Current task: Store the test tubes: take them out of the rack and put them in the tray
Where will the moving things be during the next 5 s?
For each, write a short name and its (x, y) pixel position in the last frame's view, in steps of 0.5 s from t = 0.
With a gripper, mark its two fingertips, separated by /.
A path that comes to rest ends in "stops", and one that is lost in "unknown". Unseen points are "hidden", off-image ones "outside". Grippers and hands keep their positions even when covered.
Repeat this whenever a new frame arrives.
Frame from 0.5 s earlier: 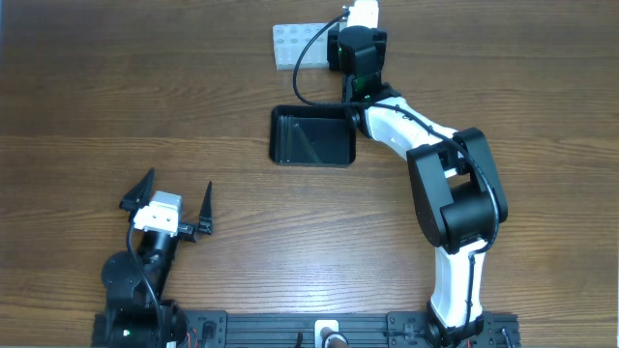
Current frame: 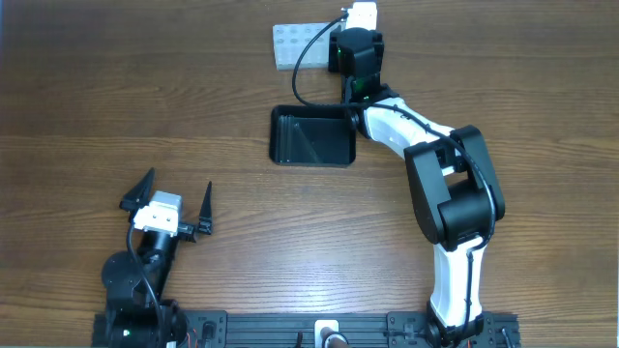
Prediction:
clear test tube: hidden hidden hidden hidden hidden hidden hidden (325, 131) (330, 138) (340, 142) (340, 142)
right gripper: (345, 45)/(360, 47) (346, 46)/(358, 47) (347, 46)/(355, 47) (347, 46)/(355, 47) (350, 43)/(357, 43) (363, 41)/(371, 42) (343, 84)/(351, 85) (323, 119)/(332, 121) (319, 125)/(335, 131) (345, 105)/(391, 116) (417, 103)/(497, 109)

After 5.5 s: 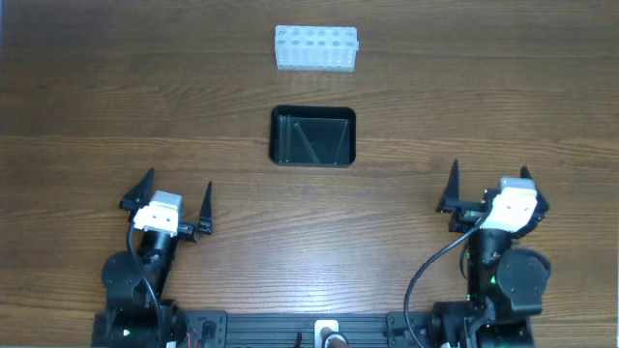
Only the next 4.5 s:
right gripper: (456, 159)/(524, 165) (429, 174)/(488, 176) (430, 175)/(490, 176) (432, 174)/(492, 177) (442, 172)/(503, 180) stops

